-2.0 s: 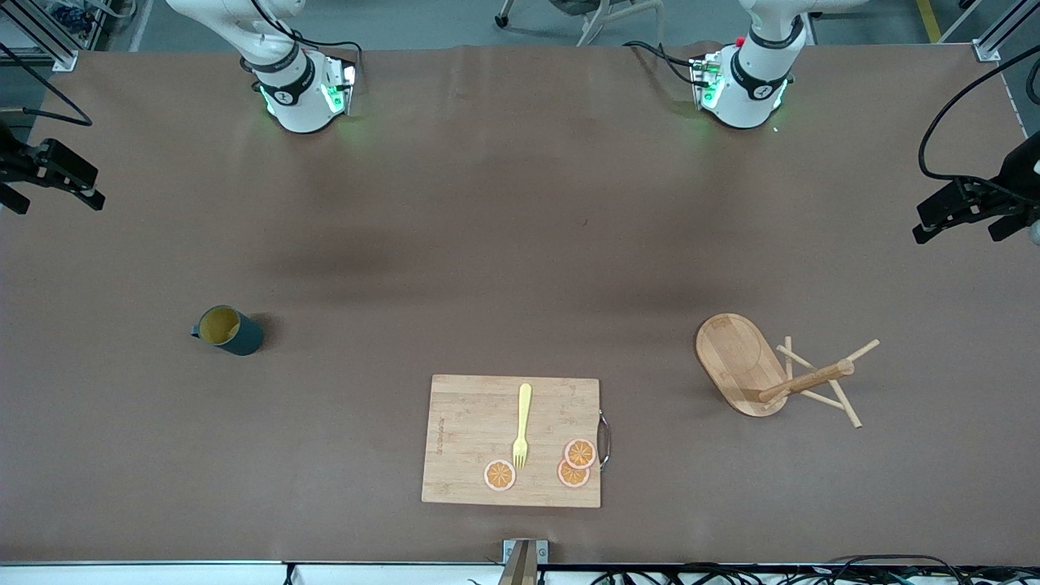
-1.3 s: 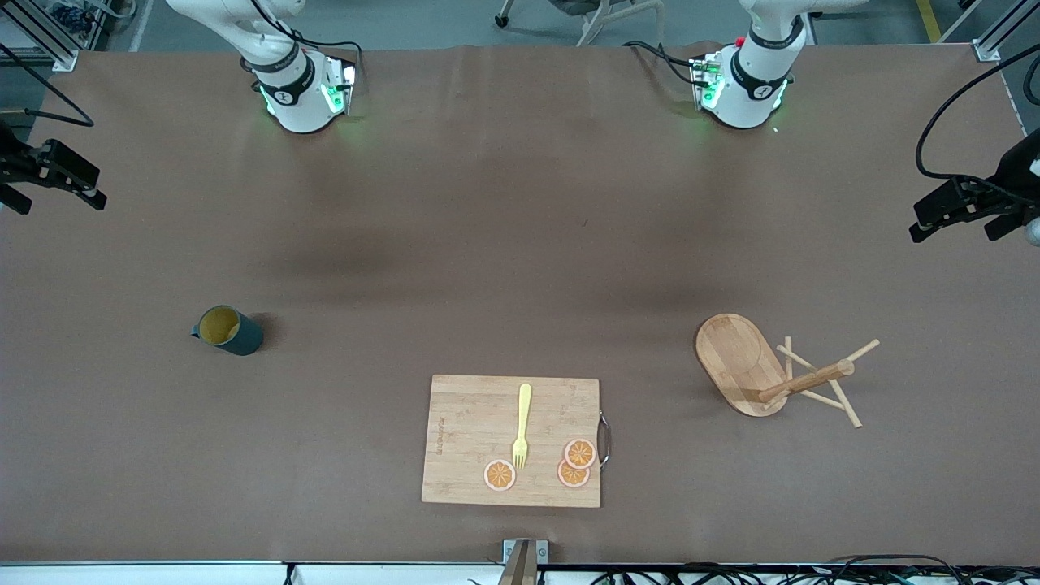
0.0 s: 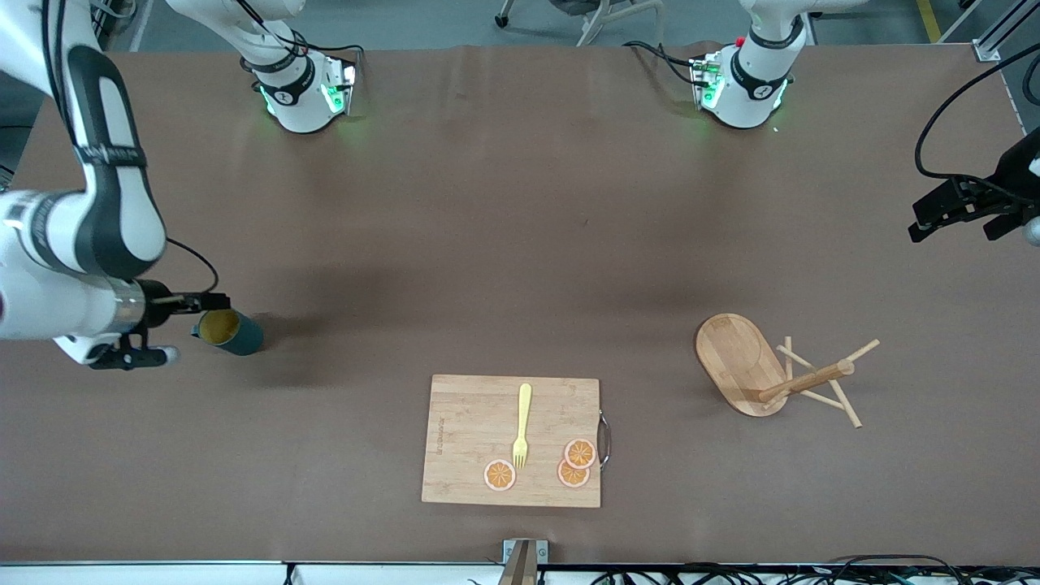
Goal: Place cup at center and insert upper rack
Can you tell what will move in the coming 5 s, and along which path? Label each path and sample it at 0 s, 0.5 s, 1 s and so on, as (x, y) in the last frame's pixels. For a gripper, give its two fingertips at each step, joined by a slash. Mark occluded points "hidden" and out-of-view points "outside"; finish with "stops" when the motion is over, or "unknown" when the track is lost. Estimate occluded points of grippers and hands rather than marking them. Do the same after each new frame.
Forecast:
dark teal cup: (229, 330) (232, 332) (236, 331) (243, 330) (263, 325) hidden hidden hidden (577, 260) stops
robot's left gripper: (915, 237)/(985, 234) (915, 237)/(985, 234) (915, 237)/(985, 234) (917, 236)/(988, 234) (916, 232)/(988, 230) (917, 226)/(987, 224) (928, 219)/(995, 215) (927, 218)/(995, 214) (901, 227)/(965, 224) (894, 230)/(956, 227) (902, 238)/(966, 236)
robot's right gripper: (182, 305)/(227, 302) (211, 319)/(253, 316) (231, 328)/(269, 325) (255, 324)/(261, 324) (274, 317)/(277, 317) (302, 314)/(305, 313) (432, 282)/(434, 282) (546, 258)/(549, 258) (593, 249)/(596, 250) (596, 254)/(598, 254) (589, 255)/(605, 256)

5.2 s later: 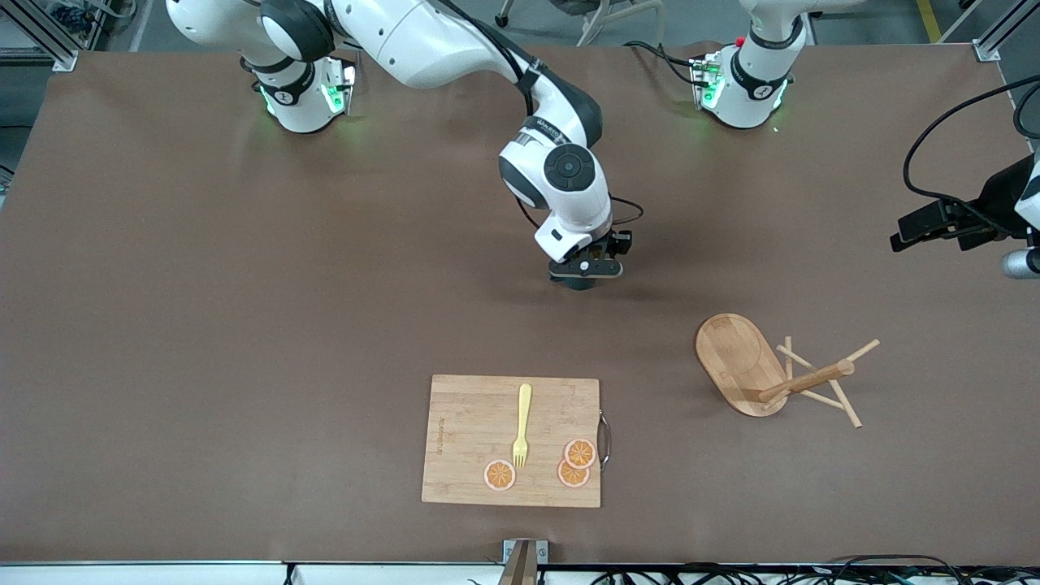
robot's left gripper: (894, 246)/(956, 245) (811, 237)/(873, 237) (678, 202)/(739, 197) (558, 191)/(613, 176) (499, 213)/(543, 194) (494, 233)/(535, 214) (492, 234)/(533, 216) (501, 239)/(540, 220) (505, 240)/(543, 222) (510, 249)/(549, 231) (510, 248)/(548, 229)
robot's right gripper: (585, 254)/(611, 254) (523, 249)/(575, 256) (275, 270)/(331, 284) (106, 294)/(163, 306) (32, 290)/(95, 292) (51, 268)/(114, 268) (55, 247)/(119, 246) (65, 237)/(129, 236) (58, 232)/(124, 230) (52, 226)/(118, 225) (46, 226)/(113, 225)

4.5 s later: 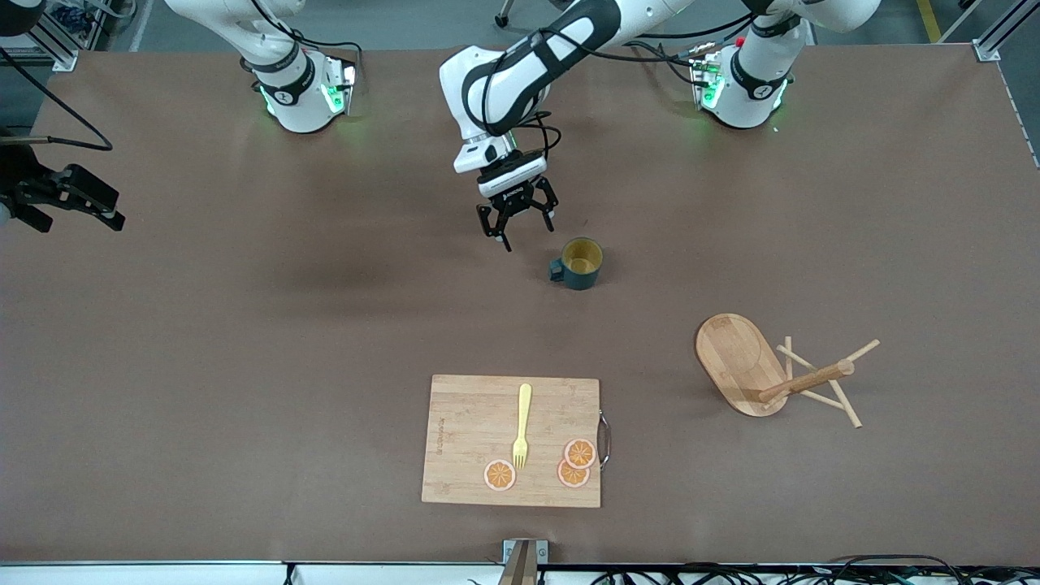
robot's left gripper: (511, 250)/(550, 232) (510, 248)/(548, 229) (513, 252)/(550, 234) (518, 264)/(554, 245) (510, 275)/(547, 258) (512, 277)/(548, 261) (516, 281)/(552, 264) (516, 282)/(552, 266) (522, 282)/(557, 266) (525, 289)/(560, 273) (530, 292)/(559, 279)
robot's right gripper: (51, 226)/(118, 225) (46, 226)/(114, 225) (53, 214)/(118, 214) (28, 201)/(97, 205) (81, 244)/(148, 251) (51, 242)/(112, 251) (38, 241)/(102, 248) (36, 229)/(108, 238) (34, 234)/(107, 244) (22, 252)/(95, 262) outside/(48, 261)

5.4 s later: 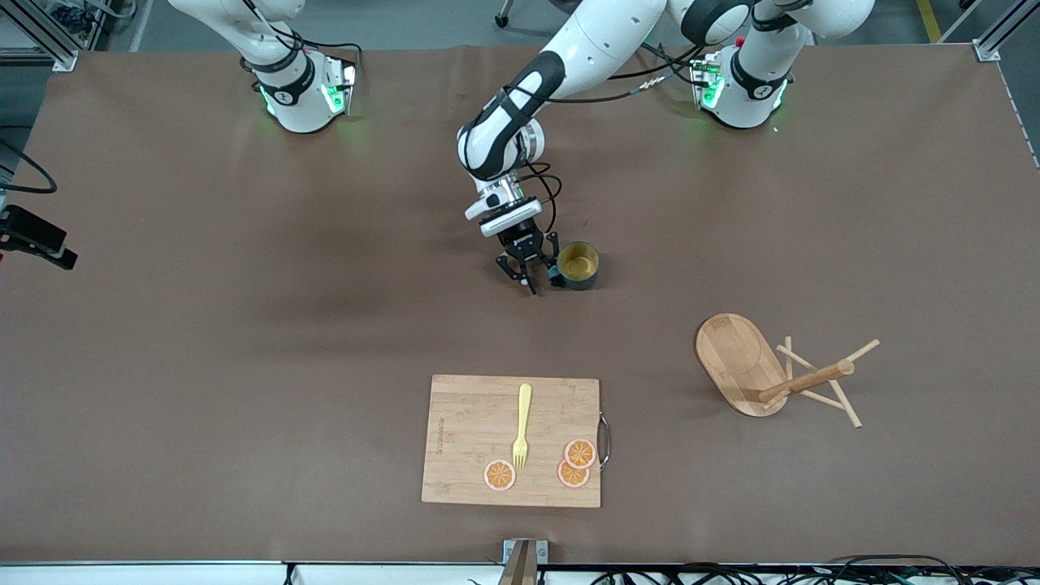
dark teal cup: (575, 267) (569, 268) (566, 261) (576, 248) (589, 255) (608, 265) (629, 275) (640, 274) (673, 290) (712, 303) (734, 309)
robot's left gripper: (536, 293)/(555, 285) (543, 291)/(551, 287) (544, 283)/(545, 282) (545, 270)/(547, 269) (554, 275)/(556, 273) (562, 292)/(564, 290) (588, 298)/(590, 295) (623, 314)/(624, 311) (662, 333)/(662, 330) (702, 345)/(703, 342) (721, 349)/(721, 346)
robot's right gripper: (1, 262)/(71, 263) (8, 261)/(76, 265) (13, 261)/(82, 263) (21, 246)/(90, 248) (36, 241)/(103, 243) (34, 239)/(102, 241) (33, 239)/(101, 241) (24, 246)/(94, 248) (28, 246)/(97, 247) stops

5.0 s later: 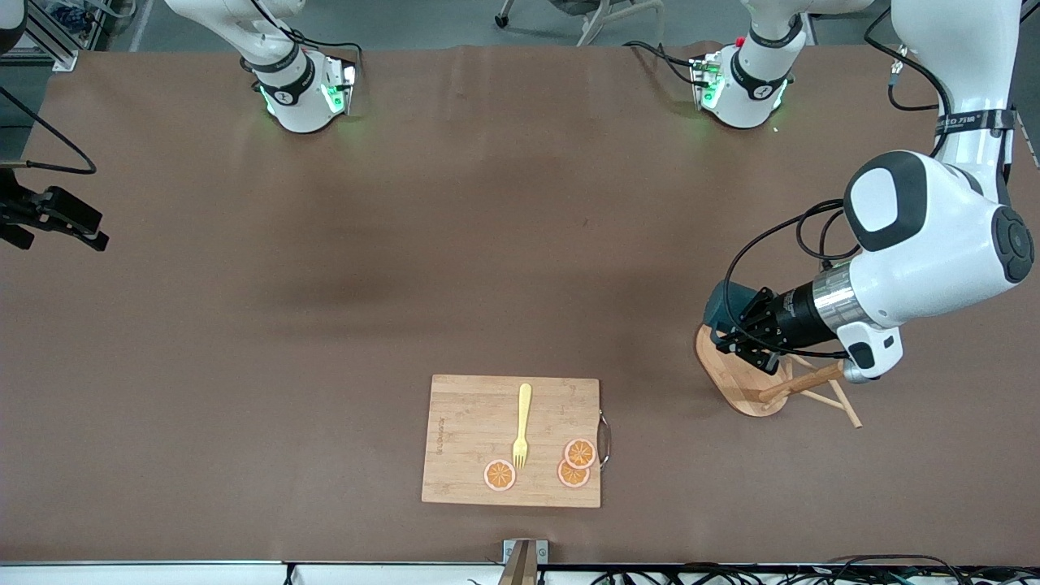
dark teal cup: (733, 309) (743, 312) (748, 315) (752, 322) (763, 332) (771, 340) (777, 345) (775, 352) stops
robot's left gripper: (721, 349)/(721, 346) (731, 350)/(731, 348) (735, 353)/(735, 351) (742, 363)/(743, 360) (756, 374)/(756, 371) (763, 379)/(763, 376) (767, 383)/(767, 380) (775, 398)/(775, 374) (798, 415)/(800, 366) (819, 378)/(842, 339) (843, 304)/(898, 291)

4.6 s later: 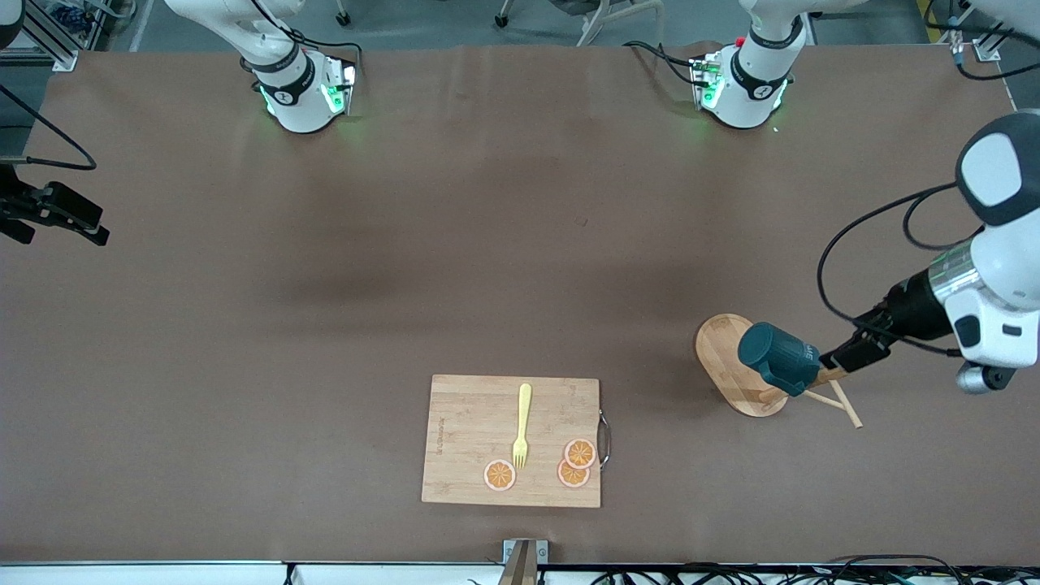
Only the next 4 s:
robot's left gripper: (827, 360)/(859, 326) (851, 292)/(909, 282) (892, 255)/(959, 252) (922, 246)/(992, 243) (924, 234)/(993, 230) stops

